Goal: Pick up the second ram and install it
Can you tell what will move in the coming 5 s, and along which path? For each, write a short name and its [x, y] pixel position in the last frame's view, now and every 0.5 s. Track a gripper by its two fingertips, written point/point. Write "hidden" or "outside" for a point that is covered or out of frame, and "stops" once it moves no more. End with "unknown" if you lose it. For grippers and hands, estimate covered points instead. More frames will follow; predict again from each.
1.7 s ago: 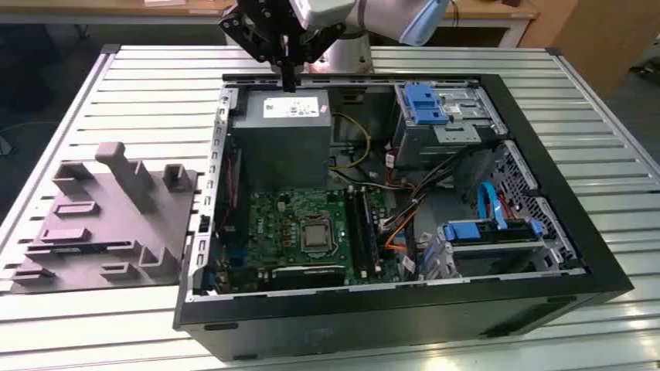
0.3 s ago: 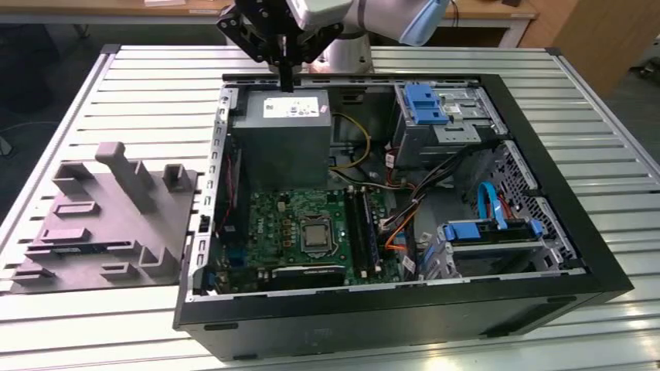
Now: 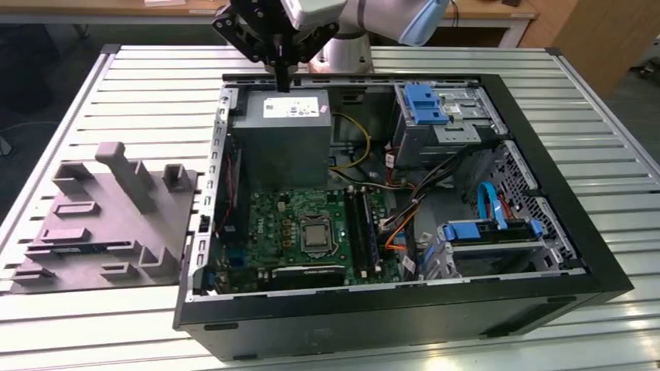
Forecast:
gripper: [286, 95]/[286, 95] [281, 95]/[281, 95] [275, 96]/[274, 96] [268, 96]/[268, 96] [259, 96]/[259, 96] [250, 97]/[250, 97] [239, 97]/[239, 97] [228, 98]/[228, 98] [217, 98]/[217, 98] [205, 99]/[205, 99] [195, 99]/[195, 99]

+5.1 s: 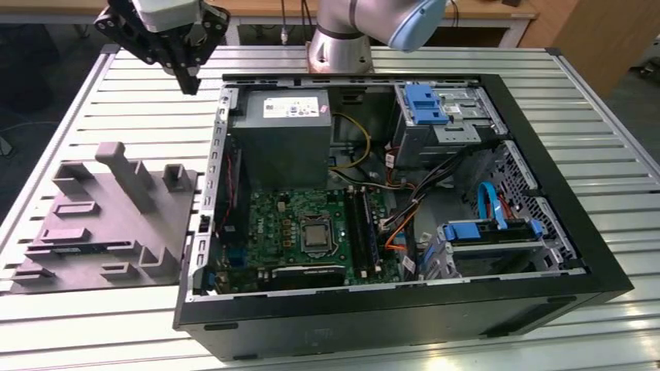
gripper: [194, 99]/[193, 99] [184, 100]/[184, 100] [176, 100]/[176, 100] [167, 100]/[167, 100] [159, 101]/[158, 101] [148, 101]/[148, 101] [135, 102]/[135, 102] [119, 103]/[119, 103] [102, 104]/[102, 104] [86, 106]/[86, 106] [72, 108]/[72, 108]

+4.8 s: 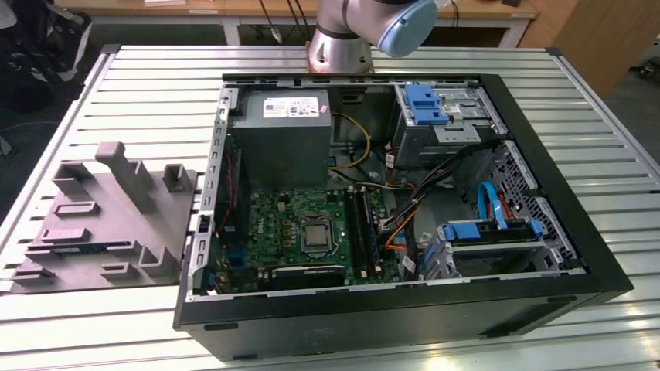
gripper: [77, 107]/[77, 107] [66, 109]/[66, 109] [60, 112]/[60, 112] [59, 112]/[59, 112] [55, 116]/[55, 116] [53, 124]/[53, 124] [52, 132]/[52, 132] [51, 141]/[50, 141] [49, 151]/[49, 151] [48, 159]/[48, 159] [46, 166]/[46, 166]

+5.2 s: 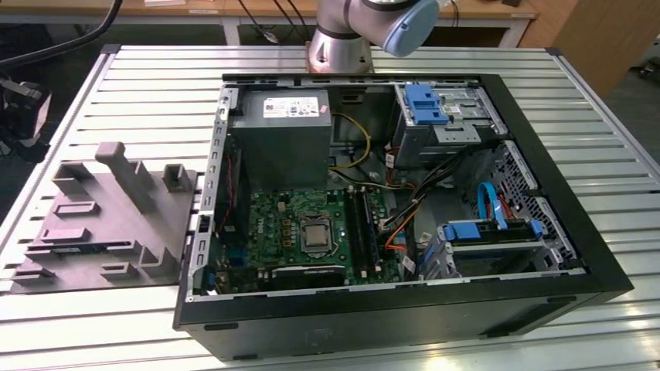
gripper: [45, 170]/[45, 170] [43, 177]/[43, 177] [43, 183]/[43, 183] [43, 188]/[42, 188] stops

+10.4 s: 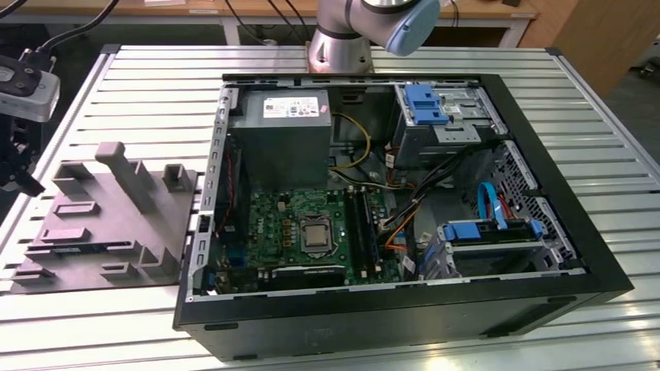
gripper: [41, 202]/[41, 202] [41, 204]/[41, 204] [41, 205]/[40, 205] [41, 206]/[41, 206] [41, 207]/[41, 207] [42, 209]/[42, 209] [42, 209]/[42, 209] [43, 211]/[43, 211] [46, 213]/[45, 213] [49, 216]/[49, 216] [53, 221]/[53, 221]

